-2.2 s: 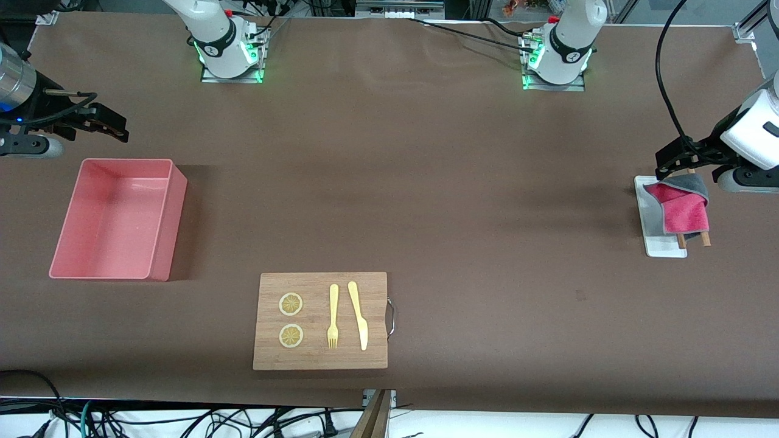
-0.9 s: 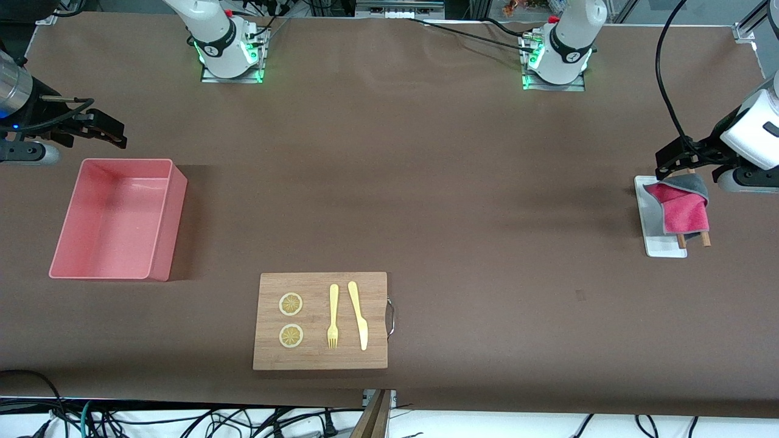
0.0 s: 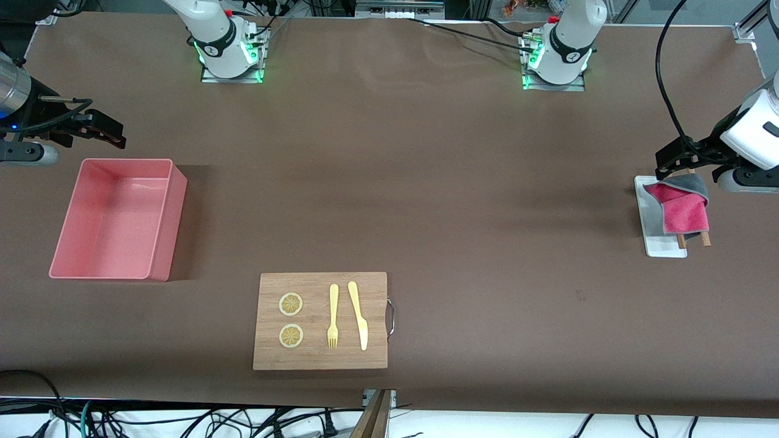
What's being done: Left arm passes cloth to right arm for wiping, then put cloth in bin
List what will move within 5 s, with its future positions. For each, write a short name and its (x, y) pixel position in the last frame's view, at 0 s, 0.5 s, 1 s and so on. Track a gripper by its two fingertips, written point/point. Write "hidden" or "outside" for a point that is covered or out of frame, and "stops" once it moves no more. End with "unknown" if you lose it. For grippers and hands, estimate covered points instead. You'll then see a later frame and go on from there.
robot's left gripper: (659, 175)/(712, 177) (659, 175)/(711, 177) (656, 178)/(707, 180) (664, 176)/(710, 177) (697, 197)/(736, 201) (685, 204)/(719, 209) (682, 203)/(714, 209) (688, 204)/(707, 208) (693, 204)/(710, 207) (698, 205)/(705, 206) (700, 205)/(707, 207)
robot's right gripper: (73, 143)/(122, 144) (73, 143)/(121, 145) (78, 148)/(125, 149) (80, 150)/(128, 151) (81, 151)/(129, 152) (87, 156)/(133, 156) (89, 157)/(135, 157) (92, 159)/(137, 159) stops

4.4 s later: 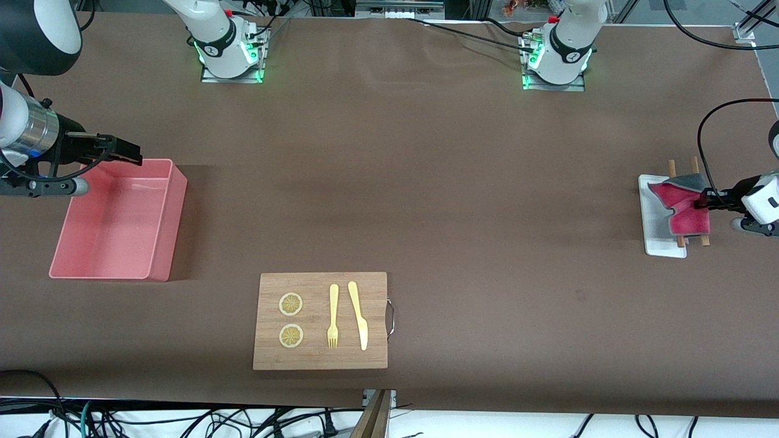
pink and grey cloth: (685, 204) (686, 204) (687, 204) (688, 204) (688, 204) (688, 204) (691, 206) (664, 209) (598, 212) (517, 211) (403, 199)
robot's left gripper: (697, 205)/(705, 206) (700, 205)/(707, 207) (700, 205)/(707, 206) (698, 203)/(713, 205) (703, 203)/(710, 204) (707, 203)/(711, 204) (708, 204)/(709, 205) (733, 208)/(734, 208) (684, 219)/(685, 219) (505, 189)/(506, 189) (374, 189)/(375, 189)
robot's right gripper: (93, 161)/(138, 161) (94, 161)/(139, 162) (102, 158)/(145, 164) (109, 157)/(152, 164) (112, 157)/(154, 165) (112, 157)/(154, 165) (112, 157)/(154, 165) (117, 156)/(158, 165) (153, 150)/(189, 165) (191, 156)/(223, 176) (246, 166)/(274, 189)

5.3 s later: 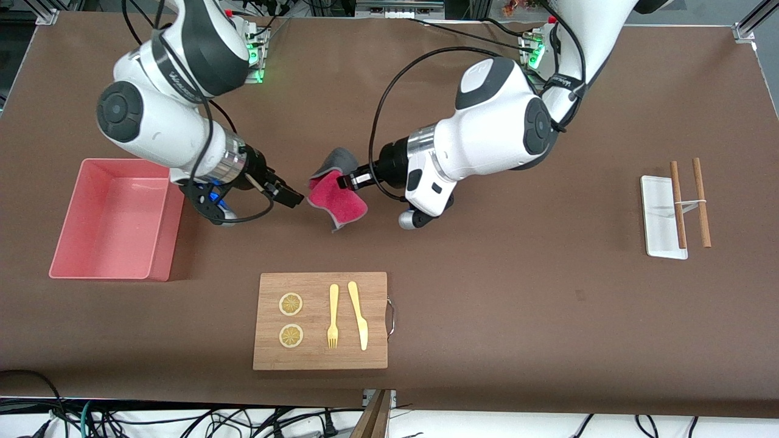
pink and grey cloth: (337, 192) (337, 196) (336, 197) (336, 199) (337, 202) (339, 206) (342, 211) (348, 206) (355, 199) (362, 192) (368, 190)
robot's left gripper: (340, 181)/(341, 181) (336, 187)/(336, 186) (336, 187)/(336, 187) (336, 187)/(336, 187) (336, 188)/(337, 187) (337, 189)/(337, 188) (336, 189)/(338, 188) (330, 197)/(353, 184) (365, 223)/(391, 204) (471, 194)/(507, 189) (564, 181)/(604, 181)
robot's right gripper: (272, 175)/(299, 199) (285, 172)/(312, 195) (283, 158)/(312, 181) (297, 157)/(324, 181) (306, 164)/(329, 188) (320, 177)/(323, 181) (323, 179)/(323, 179) (328, 177)/(328, 177) (344, 173)/(344, 173) (352, 168)/(352, 168) (361, 168)/(361, 168)

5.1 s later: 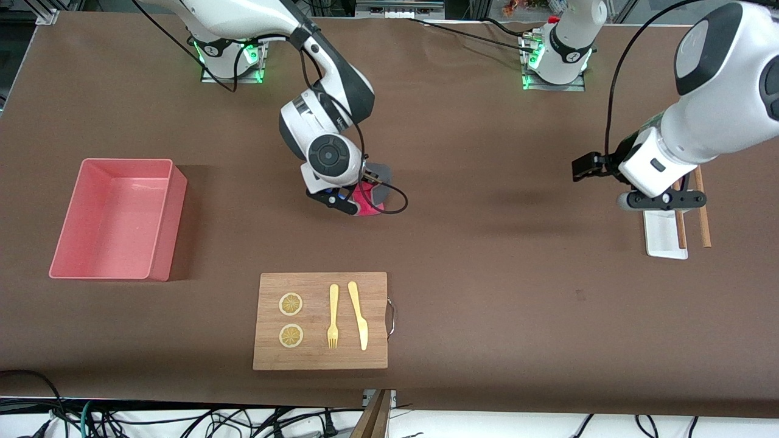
pink and grey cloth: (370, 190) (339, 202) (297, 217) (267, 224) (250, 226) (282, 227) (317, 227) (344, 223) (312, 217) (267, 218) (211, 213)
robot's left gripper: (576, 175)/(619, 175) (623, 148)/(671, 149) (627, 160)/(674, 162) (621, 161)/(668, 166) (620, 161)/(667, 167) (615, 164)/(662, 170) (612, 163)/(658, 168) (616, 164)/(663, 168) (628, 165)/(676, 167) (628, 169)/(675, 170) (632, 176)/(681, 177)
robot's right gripper: (354, 174)/(354, 174) (295, 211)/(295, 211) (240, 221)/(240, 221) (211, 225)/(211, 225) (197, 226)/(197, 226) (253, 220)/(253, 220) (322, 208)/(322, 208) (353, 198)/(353, 198) (283, 216)/(283, 216) (216, 219)/(216, 219) (170, 192)/(170, 192)

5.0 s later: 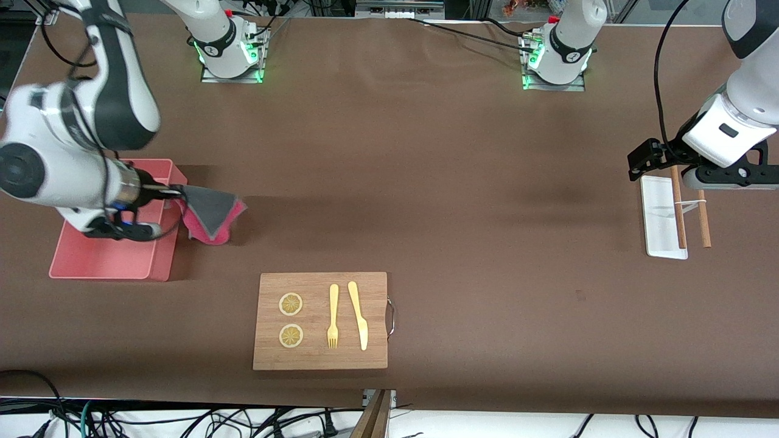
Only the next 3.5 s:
pink and grey cloth: (211, 213) (145, 167) (80, 176) (104, 194) (130, 212) (124, 221) stops
robot's right gripper: (170, 192)/(170, 192) (91, 149)/(91, 149) (40, 149)/(40, 149) (72, 182)/(72, 182) (97, 208)/(98, 208) (73, 211)/(95, 208) (21, 198)/(70, 190) (5, 172)/(60, 166)

